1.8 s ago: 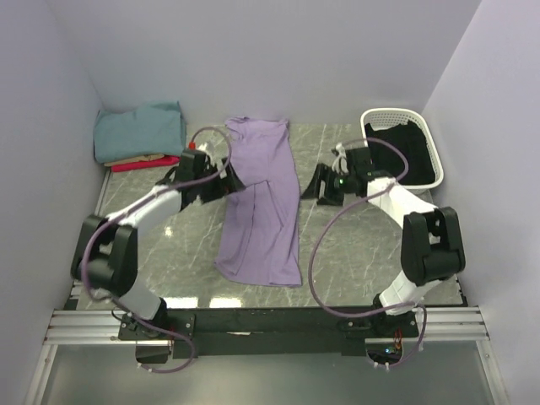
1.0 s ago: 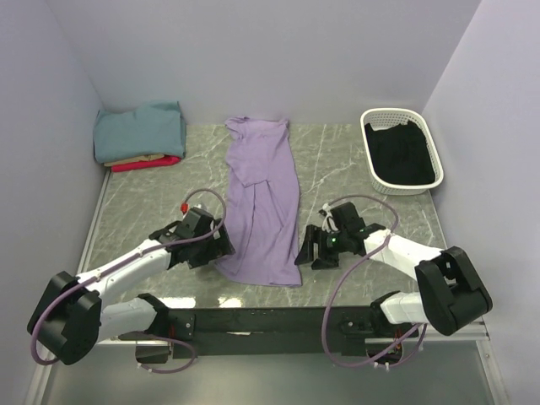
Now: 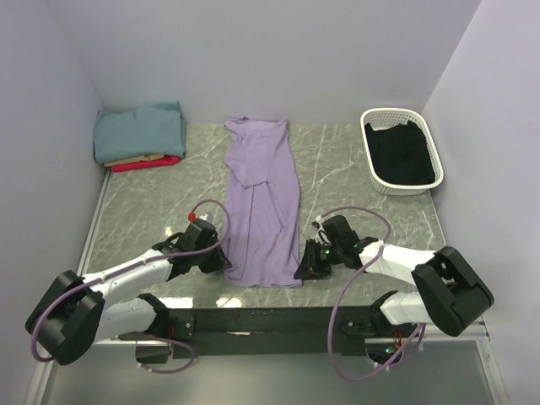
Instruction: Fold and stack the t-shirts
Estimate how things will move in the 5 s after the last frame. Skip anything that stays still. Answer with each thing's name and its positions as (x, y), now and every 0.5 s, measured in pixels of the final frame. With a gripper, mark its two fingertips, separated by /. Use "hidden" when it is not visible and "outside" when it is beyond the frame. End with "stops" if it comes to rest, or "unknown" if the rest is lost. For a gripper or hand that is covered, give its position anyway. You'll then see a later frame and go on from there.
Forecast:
purple t-shirt: (263, 204) (262, 211) (261, 219) (261, 224) stops
robot's left gripper: (229, 265)/(230, 265) (228, 284)/(229, 284) (222, 270)/(249, 261) (267, 244)/(276, 244) (281, 230)/(291, 229) (283, 231)/(291, 230) (289, 229)/(289, 229) (284, 230)/(284, 230) (268, 228)/(268, 228) (250, 219)/(276, 218) (233, 225)/(261, 221)
robot's right gripper: (294, 276)/(297, 277) (309, 280)/(309, 280) (313, 271)/(328, 275) (305, 255)/(321, 258) (304, 253)/(319, 256) (304, 252)/(320, 255) (304, 253)/(320, 256) (303, 254)/(319, 257) (300, 256)/(315, 259) (301, 267)/(315, 270) (305, 274)/(320, 276)

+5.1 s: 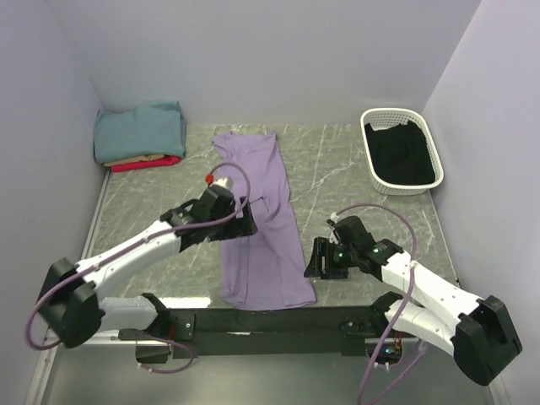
purple t-shirt: (261, 224) (261, 224) (261, 224) (261, 224) (259, 225) (257, 229) (257, 232) (256, 223) (255, 210) (253, 205) (252, 202)
robot's left gripper: (230, 234)/(257, 230) (214, 287)/(242, 279) (209, 302)/(237, 295) (224, 293)/(248, 285) (231, 295)/(231, 295) (224, 304)/(224, 303) (234, 300)/(238, 299) (243, 269)/(243, 269) (233, 237)/(233, 237) (225, 224)/(225, 224) (213, 216)/(232, 209)
robot's right gripper: (305, 275)/(320, 277) (308, 289)/(323, 292) (301, 291)/(314, 295) (299, 292)/(307, 294) (301, 289)/(301, 289) (306, 308)/(306, 308) (296, 301)/(296, 301) (280, 264)/(280, 264) (282, 228)/(282, 228) (279, 216)/(279, 216) (281, 200)/(289, 201)

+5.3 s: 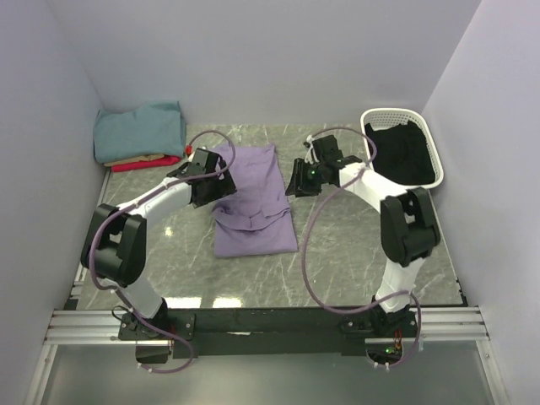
robot's left gripper: (208, 201)/(233, 191) (204, 214)/(230, 204) (210, 221)/(234, 210) (211, 220)/(234, 208) (213, 213)/(235, 201) (217, 197)/(239, 184) (222, 189)/(243, 179) (212, 205)/(232, 193) (211, 212)/(230, 200) (221, 206)/(222, 205) (223, 203)/(223, 203)
robot's right gripper: (286, 194)/(295, 195) (277, 207)/(286, 208) (270, 213)/(278, 214) (270, 214)/(278, 214) (271, 217)/(279, 217) (271, 219)/(280, 219) (273, 221)/(281, 221) stops

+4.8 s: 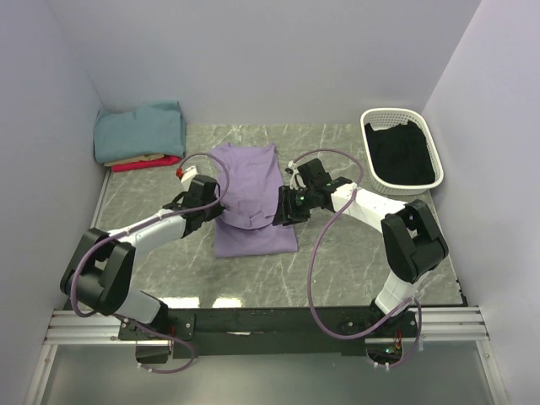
robot's left gripper: (220, 206)/(220, 206) (231, 210)/(235, 209) (228, 212)/(229, 212) (225, 214)/(226, 213) (219, 205)/(220, 204) (205, 202)/(226, 197) (202, 192)/(226, 184) (226, 205)/(245, 195) (217, 206)/(239, 196) (207, 203)/(230, 194) (197, 207)/(221, 197)
robot's right gripper: (274, 223)/(282, 224) (277, 225)/(286, 225) (278, 216)/(287, 217) (279, 213)/(280, 213) (278, 192)/(278, 192) (281, 188)/(289, 190) (283, 182)/(292, 183) (273, 193)/(281, 195) (277, 198)/(285, 200) (290, 201)/(300, 203) (291, 196)/(300, 198)

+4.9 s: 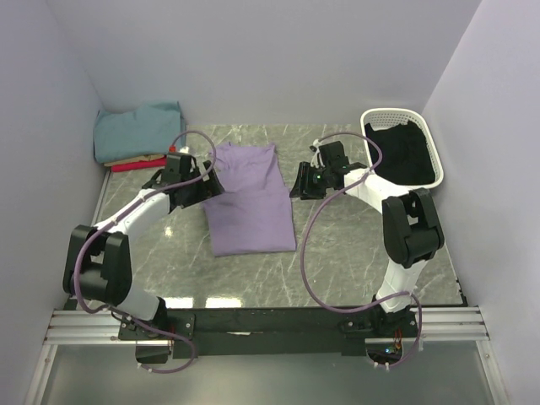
robot's left gripper: (200, 200)/(224, 190) (198, 209)/(222, 198) (202, 207)/(225, 196) (204, 205)/(227, 194) (206, 204)/(229, 194) (211, 203)/(232, 193) (219, 202)/(234, 194) (217, 204)/(228, 199) (222, 203)/(222, 203) (235, 196)/(235, 196) (228, 195)/(228, 195)
robot's right gripper: (291, 196)/(300, 197) (290, 197)/(300, 199) (290, 200)/(299, 202) (290, 201)/(299, 202) (290, 201)/(299, 202) (290, 205)/(299, 206) stops

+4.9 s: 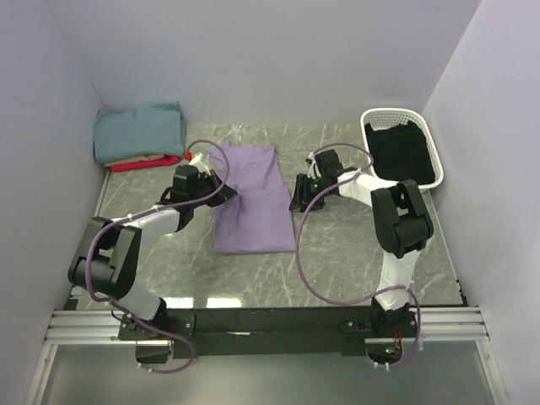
robot's left gripper: (236, 193)/(236, 193) (220, 201)/(220, 201) (228, 194)/(228, 194) (244, 200)/(244, 200) (219, 193)/(219, 193) (207, 195)/(217, 190) (194, 202)/(217, 192) (202, 245)/(224, 235) (207, 244)/(226, 233) (220, 243)/(221, 243) (221, 249)/(222, 249)
robot's right gripper: (290, 209)/(300, 210) (290, 209)/(300, 210) (290, 209)/(300, 210) (290, 209)/(300, 211) (289, 209)/(299, 211) (288, 210)/(298, 212) (291, 213)/(302, 215) (292, 242)/(303, 244) (281, 243)/(290, 245) (278, 242)/(287, 244) (286, 250)/(286, 250)

